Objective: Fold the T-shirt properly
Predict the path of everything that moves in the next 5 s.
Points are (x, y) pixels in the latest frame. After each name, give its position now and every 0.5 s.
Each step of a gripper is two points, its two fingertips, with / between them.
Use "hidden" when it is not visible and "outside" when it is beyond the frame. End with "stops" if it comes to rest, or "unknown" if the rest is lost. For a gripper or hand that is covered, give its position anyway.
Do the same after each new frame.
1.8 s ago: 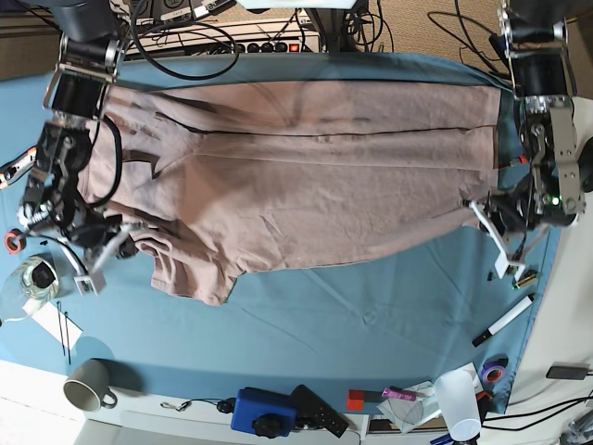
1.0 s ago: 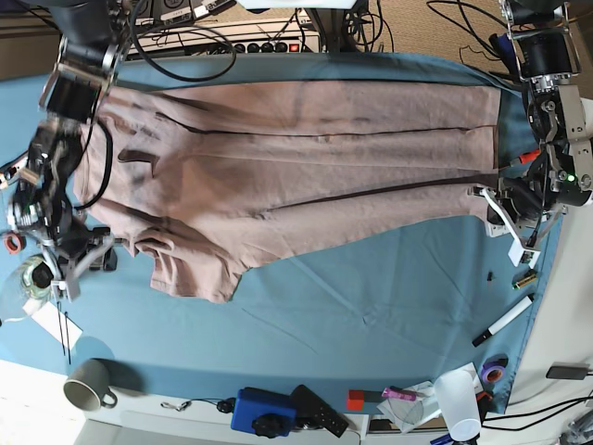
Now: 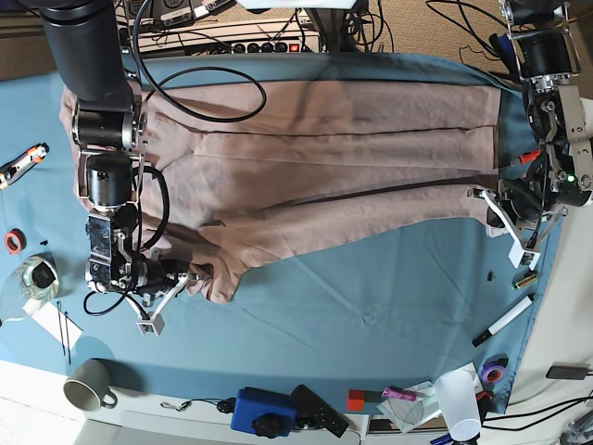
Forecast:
dusty pink T-shirt: (273, 166) (273, 166) (271, 164) (272, 158) (272, 153) stops
robot's left gripper: (490, 225)/(488, 225) (490, 225)/(488, 225) (490, 225)/(488, 225) (490, 224)/(488, 223) (489, 217)/(487, 216) (495, 209)/(493, 209) stops
robot's right gripper: (188, 268)/(184, 268) (171, 263)/(171, 263) (131, 298)/(130, 298) (123, 237)/(122, 237) (96, 207)/(96, 207) (84, 180)/(83, 180) (84, 173)/(84, 173) (86, 184)/(72, 186) (126, 206)/(114, 212) (131, 200)/(131, 200) (128, 205)/(128, 205)

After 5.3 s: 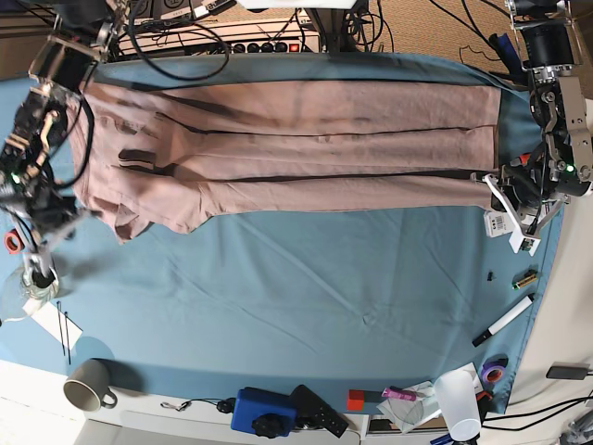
robot's left gripper: (495, 209)/(493, 209) (495, 209)/(493, 209) (495, 209)/(493, 209) (495, 209)/(493, 209) (495, 209)/(493, 209) (493, 210)/(491, 210) (491, 211)/(490, 211) (491, 211)/(489, 211) (490, 204)/(489, 204) (490, 191)/(489, 191) (491, 192)/(489, 192)
robot's right gripper: (83, 229)/(83, 229) (105, 176)/(88, 173) (126, 180)/(110, 178) (117, 185)/(116, 185) (95, 199)/(95, 199) (109, 176)/(97, 175) (132, 181)/(120, 180) (122, 181)/(121, 180) (117, 196)/(115, 197) (110, 173)/(109, 174) (75, 160)/(75, 160)

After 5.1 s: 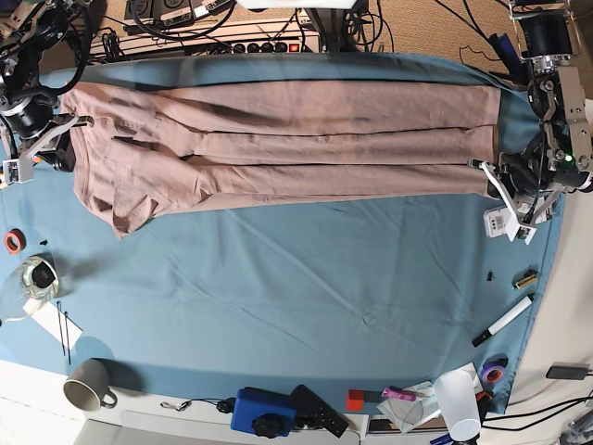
robot's left gripper: (490, 195)/(489, 194) (488, 198)/(486, 197) (491, 202)/(489, 201) (499, 202)/(497, 202) (499, 188)/(497, 188) (497, 170)/(496, 170) stops
robot's right gripper: (75, 158)/(75, 158) (77, 156)/(77, 156) (90, 160)/(79, 162) (105, 172)/(94, 173) (104, 172)/(93, 174) (104, 173)/(93, 175) (144, 170)/(129, 175) (130, 166)/(115, 168) (117, 158)/(104, 157) (134, 150)/(121, 149) (106, 153)/(93, 152)

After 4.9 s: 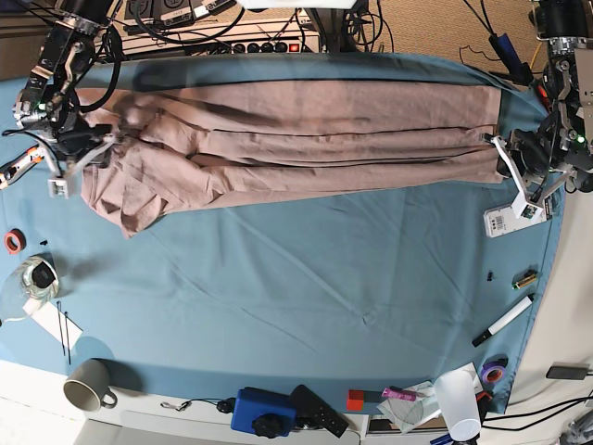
robot's left gripper: (499, 174)/(498, 173) (500, 174)/(498, 173) (500, 174)/(498, 173) (499, 174)/(498, 173) (499, 174)/(498, 173) (490, 178)/(488, 178) (493, 178)/(491, 177) (493, 178)/(491, 177) (493, 178)/(491, 177) (493, 178)/(491, 177) (496, 158)/(495, 158)
robot's right gripper: (120, 153)/(106, 153) (127, 158)/(114, 159) (129, 154)/(115, 155) (123, 158)/(109, 158) (122, 160)/(109, 160) (139, 152)/(126, 153) (106, 162)/(105, 163) (94, 165)/(93, 165) (105, 165)/(104, 165) (121, 139)/(120, 139) (98, 136)/(97, 136)

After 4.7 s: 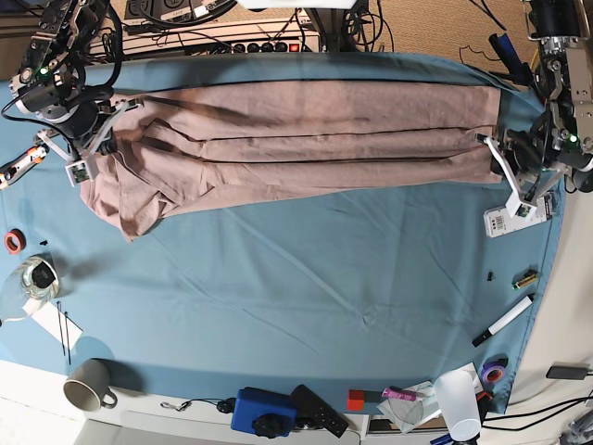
dusty pink T-shirt: (272, 143) (268, 137) (266, 134) (265, 134) (265, 134) (260, 135) (254, 135) (229, 137) (211, 138) (205, 138) (201, 139)
robot's left gripper: (493, 173)/(492, 173) (507, 166)/(505, 166) (503, 148)/(502, 148) (514, 147)/(487, 141) (490, 142)/(465, 139) (477, 152)/(473, 151) (435, 149)/(431, 147) (353, 134)/(348, 130) (286, 140)/(283, 135) (241, 145)/(238, 140) (218, 153)/(215, 148)
robot's right gripper: (116, 140)/(115, 140) (78, 128)/(77, 129) (74, 119)/(73, 120) (86, 108)/(72, 111) (86, 108)/(71, 111) (86, 115)/(71, 118) (86, 120)/(71, 123) stops

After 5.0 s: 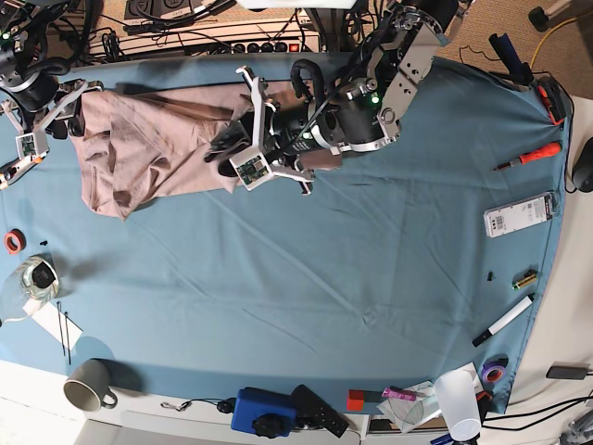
dusty pink T-shirt: (201, 139) (203, 139) (203, 139) (203, 139) (203, 139) (203, 139) (203, 139) (203, 139) (204, 139) (209, 139) (173, 147)
robot's left gripper: (218, 153)/(215, 148) (239, 173)/(219, 145) (333, 197)/(309, 174) (347, 174)/(324, 152) (347, 155)/(325, 134) (346, 153)/(323, 131) (351, 155)/(328, 134) (350, 152)/(327, 131) (350, 152)/(327, 130) (349, 153)/(326, 132) (336, 156)/(312, 135)
robot's right gripper: (85, 123)/(71, 126) (85, 127)/(70, 130) (53, 140)/(38, 142) (62, 143)/(47, 144) (72, 167)/(62, 166) (56, 195)/(52, 193) (53, 197)/(48, 194) (77, 156)/(64, 153) (111, 156)/(99, 154) (124, 153)/(120, 152) (86, 159)/(84, 159)

